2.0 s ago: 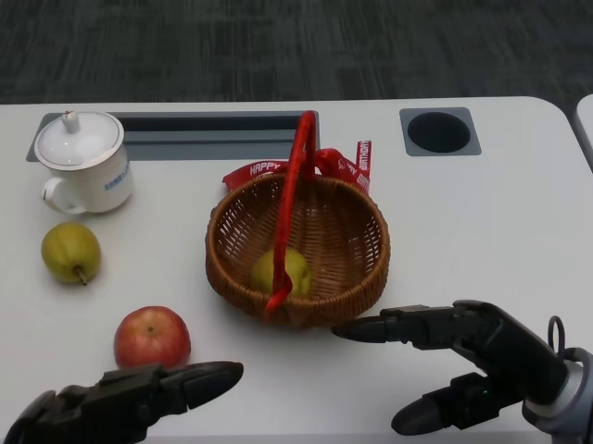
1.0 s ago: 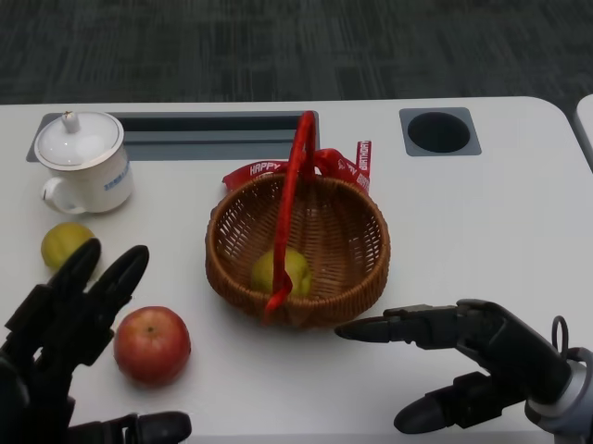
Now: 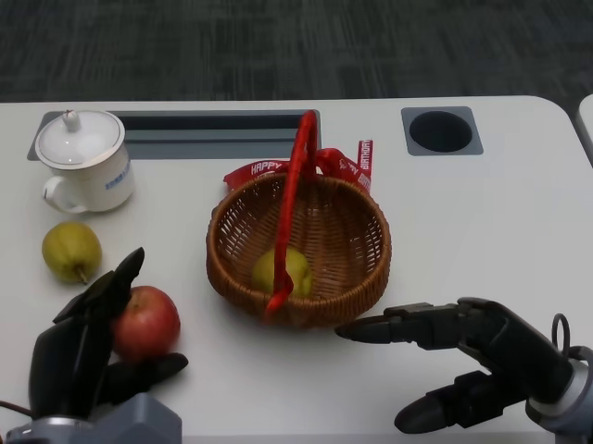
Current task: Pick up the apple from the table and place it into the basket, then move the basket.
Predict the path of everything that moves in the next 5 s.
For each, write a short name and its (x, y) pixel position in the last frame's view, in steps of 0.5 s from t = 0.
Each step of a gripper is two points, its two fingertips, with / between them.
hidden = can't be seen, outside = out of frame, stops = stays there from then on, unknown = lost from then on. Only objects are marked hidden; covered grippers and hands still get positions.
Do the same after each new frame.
red apple: (143, 324) (164, 326) (156, 312) (155, 277) (192, 229) (230, 180) (254, 200) (266, 207) (275, 212) stops
left gripper: (186, 361)/(142, 250) (208, 360)/(165, 256) (205, 346)/(155, 240) (205, 315)/(153, 201) (235, 270)/(198, 154) (266, 225)/(243, 107) (286, 243)/(274, 136) (286, 231)/(271, 122) (281, 213)/(259, 98) (262, 225)/(236, 90) (228, 292)/(215, 160)
right gripper: (397, 425)/(336, 331) (395, 425)/(334, 331) (394, 421)/(333, 333) (393, 420)/(332, 336) (392, 426)/(330, 343) (390, 432)/(329, 349) (390, 440)/(330, 354) (394, 440)/(333, 357) (398, 439)/(338, 359) (426, 396)/(365, 314) (432, 349)/(363, 282)

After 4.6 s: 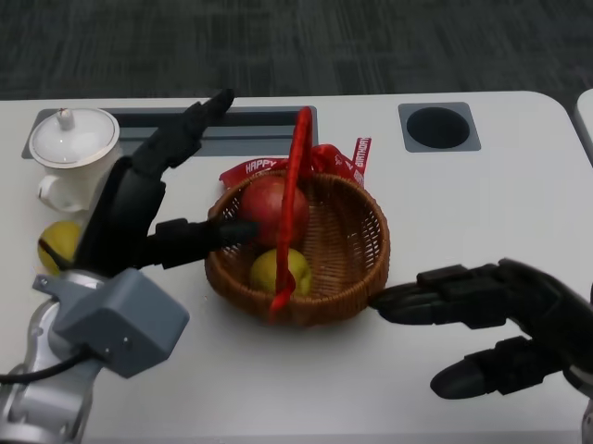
red apple: (274, 211) (274, 211) (274, 211) (278, 211) (280, 210) (296, 205) (283, 209) (353, 165) (429, 134) (475, 130) (468, 131)
wicker basket with red handle: (297, 241) (297, 241) (297, 241) (300, 239) (302, 238) (305, 239) (299, 238) (358, 190) (426, 157) (470, 153) (465, 156)
yellow-green pear: (282, 275) (282, 275) (282, 275) (284, 275) (284, 274) (283, 269) (279, 272) (332, 216) (392, 173) (430, 164) (426, 170)
left gripper: (258, 229)/(232, 92) (221, 307)/(211, 178) (205, 328)/(203, 206) (202, 339)/(202, 221) (209, 348)/(209, 230) (229, 353)/(221, 235) (225, 375)/(212, 253) (230, 406)/(219, 280) (239, 433)/(232, 323) (257, 442)/(262, 358) (263, 430)/(274, 323)
right gripper: (433, 386)/(372, 302) (432, 339)/(360, 277) (395, 321)/(324, 271) (391, 303)/(320, 269) (422, 290)/(347, 268) (391, 310)/(324, 292) (389, 296)/(333, 286) (422, 254)/(370, 227) (467, 222)/(419, 183) (505, 218)/(457, 172) (500, 221)/(447, 162)

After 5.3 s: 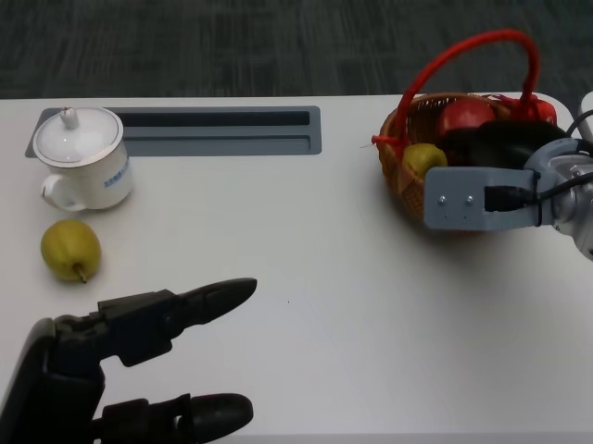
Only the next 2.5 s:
left gripper: (252, 408)/(256, 282) (228, 388)/(230, 264) (203, 368)/(205, 247) (199, 357)/(205, 237) (201, 360)/(209, 239) (201, 366)/(210, 246)
right gripper: (490, 214)/(436, 142) (492, 214)/(441, 142) (494, 214)/(446, 141) (504, 246)/(451, 166) (465, 319)/(406, 218) (420, 375)/(359, 264)

